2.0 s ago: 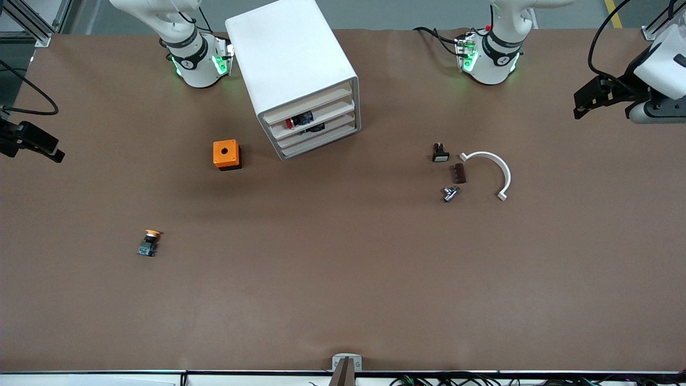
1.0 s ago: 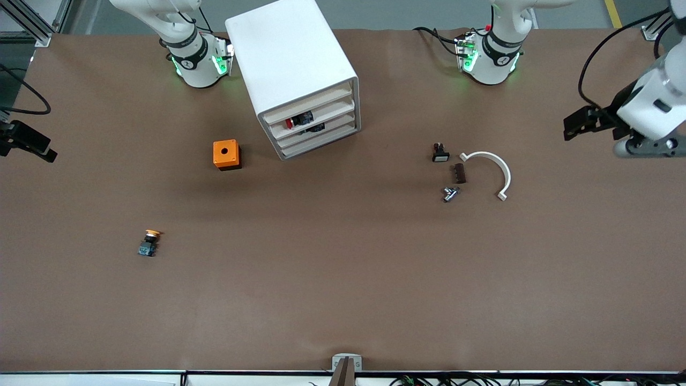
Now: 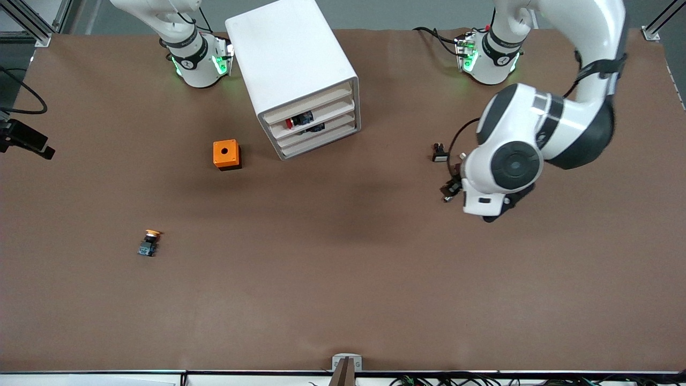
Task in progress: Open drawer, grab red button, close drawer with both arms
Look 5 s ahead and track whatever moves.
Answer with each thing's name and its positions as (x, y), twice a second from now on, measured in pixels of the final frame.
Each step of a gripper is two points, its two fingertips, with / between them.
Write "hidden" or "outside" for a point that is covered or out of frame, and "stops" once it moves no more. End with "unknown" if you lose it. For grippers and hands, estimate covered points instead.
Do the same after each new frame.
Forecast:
red push button with black body: (299, 120) (299, 120) (299, 120) (299, 120) (299, 120) (299, 120) (301, 122) (316, 150) (315, 160) stops
white cabinet drawer: (300, 88) (300, 88) (300, 88) (300, 88) (300, 88) (300, 88) (301, 91) (313, 118) (316, 127) stops
robot's left gripper: (449, 183)/(476, 160) (401, 167)/(414, 138) (363, 144)/(368, 116) (351, 135)/(346, 116) (340, 126)/(334, 112) (332, 114)/(329, 105) (332, 113)/(331, 111) (348, 142)/(348, 140) (348, 166)/(348, 149) (372, 187)/(373, 157) (411, 183)/(420, 148)
robot's right gripper: (8, 149)/(51, 155) (11, 148)/(53, 154) (11, 149)/(53, 156) (13, 149)/(55, 156) (15, 148)/(56, 155) (16, 148)/(57, 154) (19, 147)/(59, 156) (61, 152)/(93, 170) (145, 163)/(169, 190) (234, 162)/(251, 191) (295, 154)/(308, 181)

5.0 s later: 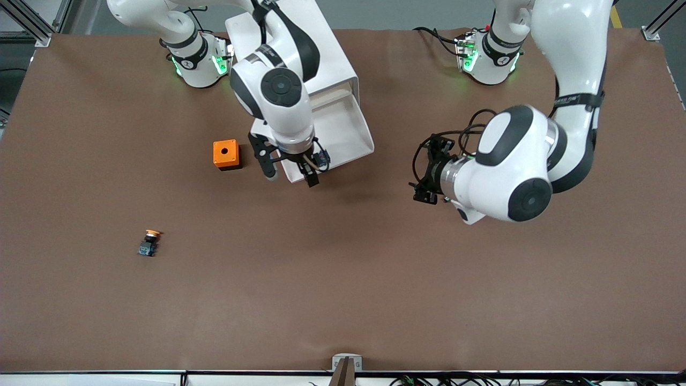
red push button with black body: (315, 161) (315, 161) (315, 161) (314, 162) (294, 168) (234, 196) (176, 228) (159, 250) (170, 252) (178, 250) (180, 250)
white cabinet drawer: (316, 128) (316, 128) (316, 128) (316, 128) (316, 128) (316, 128) (309, 111) (302, 93) stops
robot's left gripper: (413, 182)/(422, 147) (421, 180)/(440, 148) (396, 182)/(423, 159) (368, 176)/(395, 158) (358, 178)/(385, 162) (349, 183)/(376, 171) (332, 162)/(358, 151) (315, 132)/(339, 120) (314, 129)/(338, 117) (333, 159)/(358, 144) (386, 199)/(413, 180)
robot's right gripper: (297, 154)/(310, 181) (313, 153)/(324, 175) (313, 154)/(322, 172) (317, 154)/(322, 165) (304, 151)/(311, 163) (238, 182)/(249, 192) (164, 216)/(178, 222) (153, 243)/(166, 246) (165, 246)/(177, 248) (168, 244)/(183, 246) (138, 251)/(168, 254)

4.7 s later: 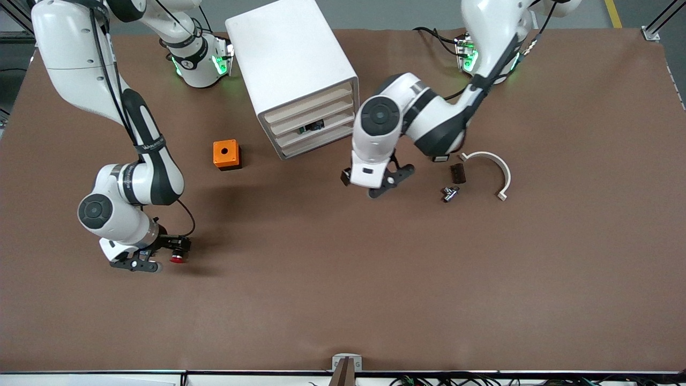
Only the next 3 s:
robot's left gripper: (352, 180)/(378, 163) (418, 204)/(447, 186) (490, 198)/(524, 180) (554, 167)/(595, 155) (581, 121)/(628, 116) (571, 103)/(618, 100) (573, 101)/(621, 98)
robot's right gripper: (160, 246)/(184, 249) (117, 247)/(148, 251) (79, 218)/(115, 223) (45, 191)/(85, 197) (15, 159)/(59, 166) outside/(44, 146) outside/(36, 133)

